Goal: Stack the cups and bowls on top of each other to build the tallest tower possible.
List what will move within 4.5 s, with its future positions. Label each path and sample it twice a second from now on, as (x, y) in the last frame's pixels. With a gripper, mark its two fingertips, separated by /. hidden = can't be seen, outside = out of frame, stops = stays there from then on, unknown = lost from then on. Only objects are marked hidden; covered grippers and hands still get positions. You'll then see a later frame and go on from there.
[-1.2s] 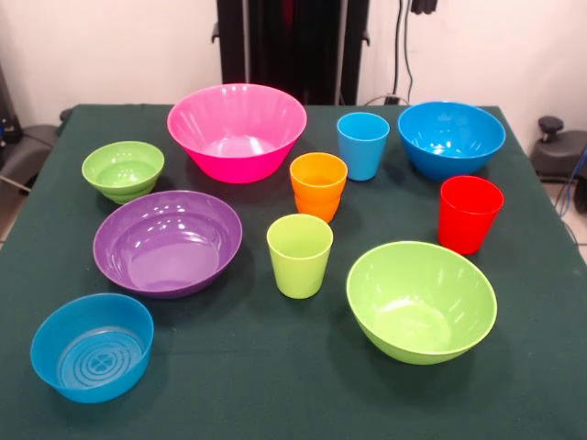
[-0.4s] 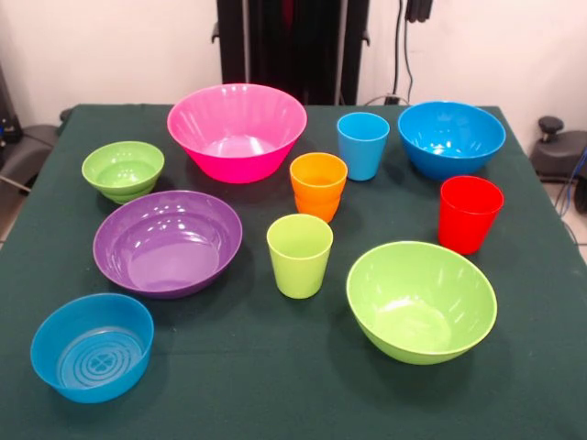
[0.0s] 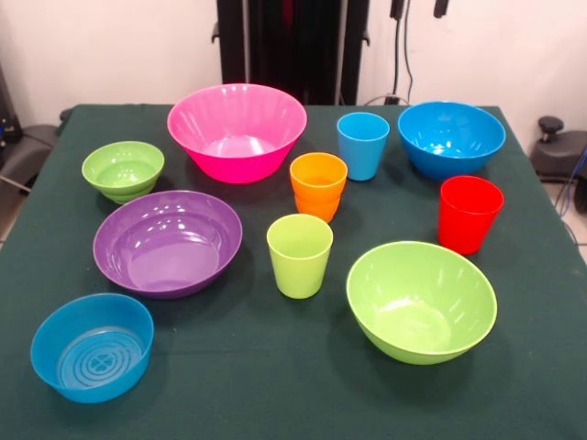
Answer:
gripper: (437, 16)/(406, 18) (438, 14)/(407, 15) (436, 29)/(404, 30) (430, 68)/(397, 68) (418, 88)/(387, 87) (434, 95)/(404, 91) (441, 111)/(411, 102) (435, 137)/(404, 126) (435, 141)/(404, 129) (457, 139)/(426, 126)

